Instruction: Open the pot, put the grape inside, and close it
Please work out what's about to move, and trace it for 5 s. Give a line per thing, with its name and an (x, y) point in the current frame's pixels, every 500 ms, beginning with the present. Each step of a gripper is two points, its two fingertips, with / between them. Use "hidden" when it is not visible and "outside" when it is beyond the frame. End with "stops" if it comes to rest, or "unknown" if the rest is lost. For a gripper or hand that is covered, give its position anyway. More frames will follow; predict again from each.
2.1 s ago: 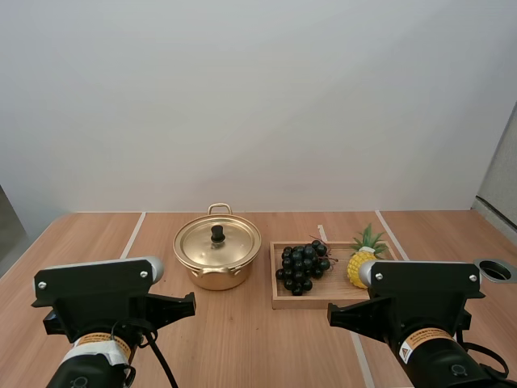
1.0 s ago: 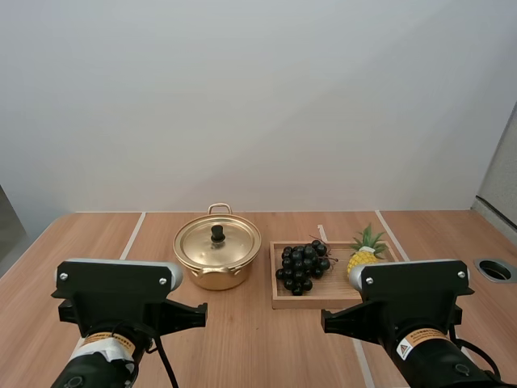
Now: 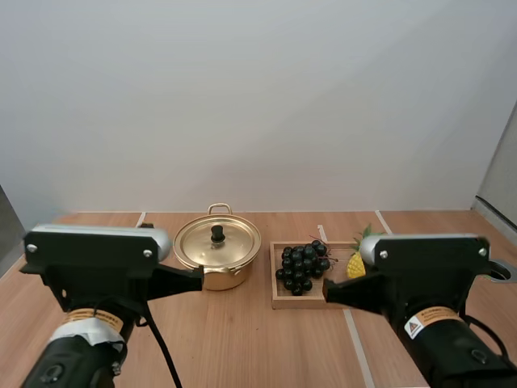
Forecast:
robot's left gripper: (146, 229)/(146, 229) (65, 83)/(65, 83) outside outside outside outside (162, 63)/(210, 86) (188, 148)/(223, 159) (204, 168)/(235, 177) (210, 172)/(240, 183) (204, 213)/(231, 220)
robot's right gripper: (371, 250)/(371, 250) (457, 63)/(457, 63) outside outside outside outside (379, 28)/(442, 16) (375, 46)/(437, 32) (372, 58)/(433, 45) (372, 60)/(433, 46) (366, 57)/(426, 45)

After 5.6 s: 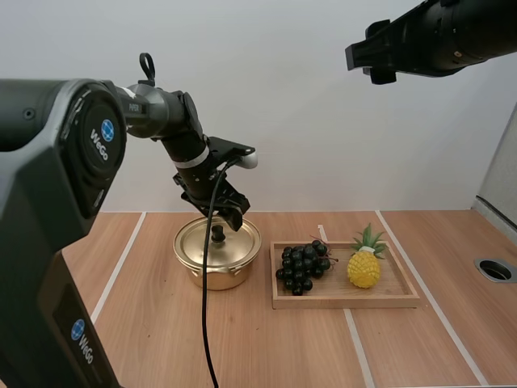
gold pot lid with black knob: (217, 241) (217, 241) (217, 240) (217, 240) (213, 198) (185, 38) hidden hidden hidden hidden hidden
robot's left gripper: (212, 214)/(238, 227) (207, 223)/(234, 236) (207, 222)/(234, 235) (215, 231)/(225, 235) (211, 206)/(222, 211) (180, 0)/(198, 8) outside outside outside outside outside
robot's right gripper: (365, 62)/(424, 51) (365, 64)/(424, 52) (364, 65)/(423, 53) (364, 65)/(423, 53) (364, 65)/(423, 53) (360, 55)/(420, 46) (333, 56)/(388, 53) (305, 122)/(347, 127) (287, 176)/(325, 179) (286, 223)/(323, 221) (289, 243)/(325, 242)

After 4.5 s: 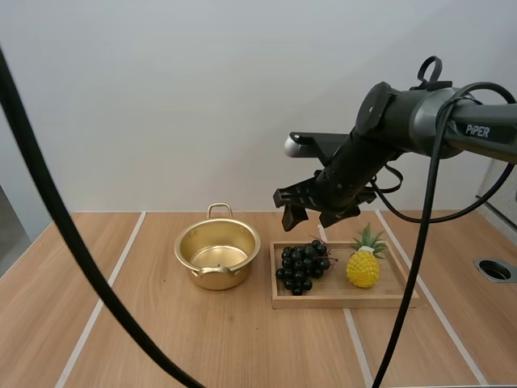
bunch of dark grapes: (303, 266) (303, 266) (303, 266) (303, 266) (304, 267) (304, 267) (305, 266) (304, 262) (303, 255) (294, 230) (280, 194)
robot's right gripper: (286, 223)/(323, 221) (289, 243)/(325, 242) (283, 232)/(318, 240) (285, 234)/(320, 241) (289, 253)/(323, 259) (288, 261)/(322, 266) (291, 262)/(324, 264) (292, 263)/(317, 263) (294, 259)/(316, 258) (296, 218)/(311, 218) (300, 178)/(313, 177)

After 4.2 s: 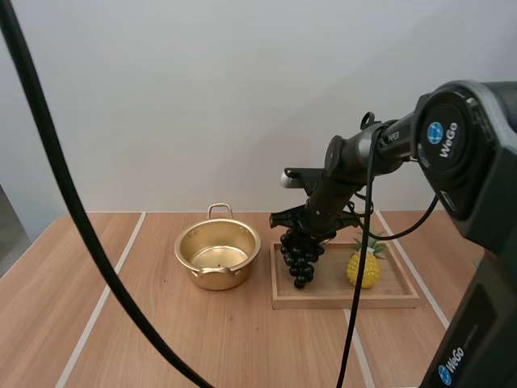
bunch of dark grapes: (302, 252) (289, 216) (275, 179) (260, 156) (240, 187) (223, 218) (213, 235) (215, 248) (212, 251) stops
robot's right gripper: (295, 243)/(312, 243) (298, 203)/(312, 203) (294, 154)/(305, 153) (264, 131)/(273, 130) (221, 176)/(229, 174) (230, 202)/(237, 199) (216, 224)/(222, 221) (224, 243)/(230, 239) (210, 252)/(216, 248) (211, 258)/(216, 254) (217, 263)/(222, 259)

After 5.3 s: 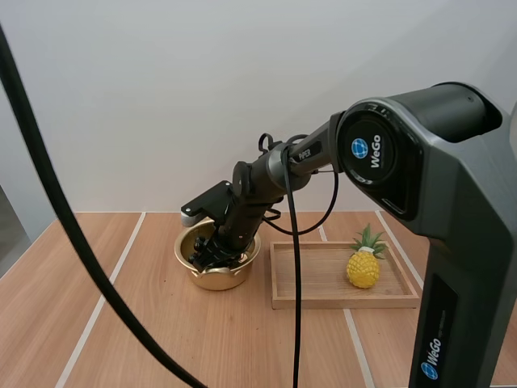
gold pot lid with black knob: hidden hidden hidden hidden hidden hidden hidden hidden hidden (191, 120) (205, 175)
robot's left gripper: outside outside outside outside outside outside outside outside outside (187, 113)/(201, 120) (205, 164)/(216, 171)
robot's right gripper: (217, 263)/(222, 259) (207, 265)/(232, 245) (195, 234)/(224, 216) (211, 174)/(246, 158) (296, 99)/(341, 88) (335, 70)/(388, 63) (390, 15)/(396, 15) outside outside outside outside

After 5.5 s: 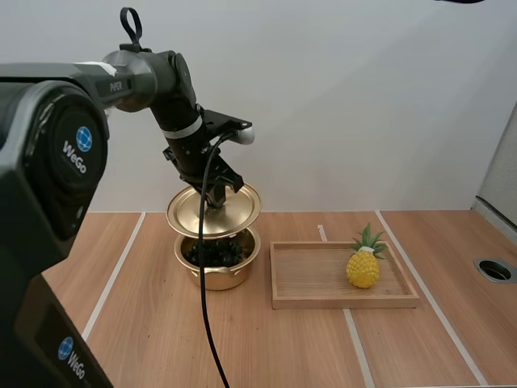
gold pot lid with black knob: (214, 209) (214, 221) (215, 229) (215, 233) (216, 236) (217, 241) stops
robot's left gripper: (212, 197)/(222, 202) (213, 211)/(222, 216) (214, 218)/(223, 223) (214, 223)/(224, 227) (215, 226)/(224, 231) (215, 235)/(224, 239) (211, 233)/(229, 242) (207, 232)/(233, 243) (189, 113)/(223, 130) outside outside

